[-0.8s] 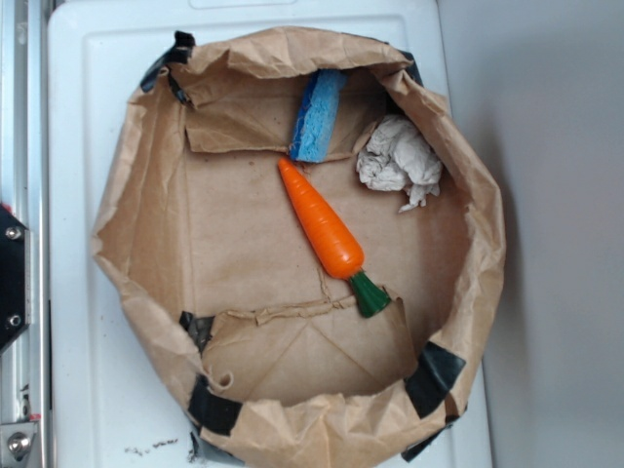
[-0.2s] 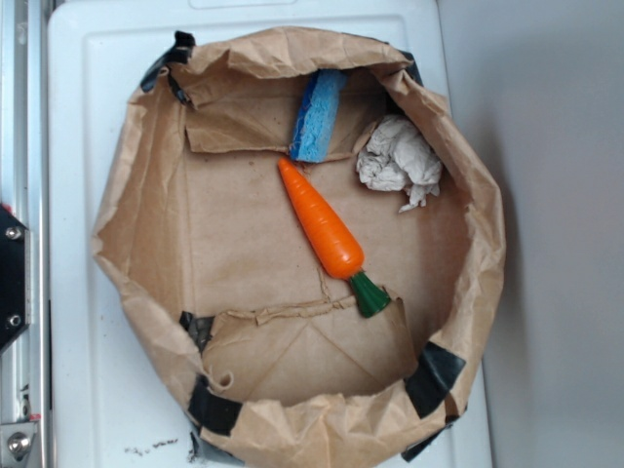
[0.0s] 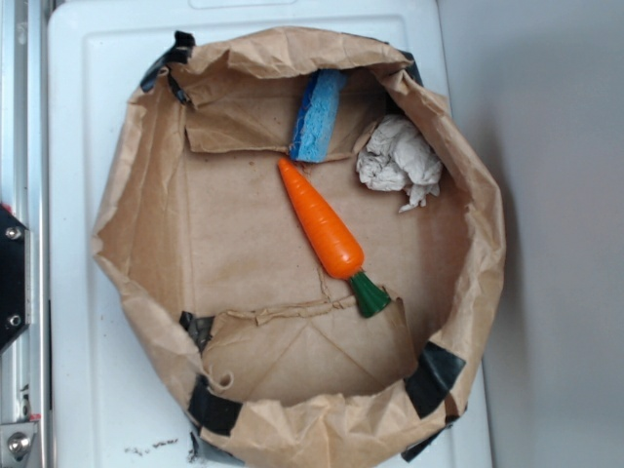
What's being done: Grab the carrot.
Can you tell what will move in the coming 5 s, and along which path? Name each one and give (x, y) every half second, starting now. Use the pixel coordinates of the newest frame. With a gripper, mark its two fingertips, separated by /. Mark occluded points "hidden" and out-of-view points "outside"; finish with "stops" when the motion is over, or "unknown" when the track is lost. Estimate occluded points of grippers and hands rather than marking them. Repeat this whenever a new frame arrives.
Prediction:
orange toy carrot: (333, 237) (333, 237) (333, 237) (333, 237) (333, 237) (333, 237) (333, 237) (330, 241) (326, 245) (310, 249) (229, 231)
robot's right gripper: outside outside (140, 216)/(138, 373) (257, 216)/(189, 341) (259, 214)/(191, 338) (254, 207)/(189, 299) (313, 217)/(262, 297) (336, 231)/(288, 306) (339, 244)/(290, 310) (327, 260)/(290, 311) (257, 245)/(214, 320)

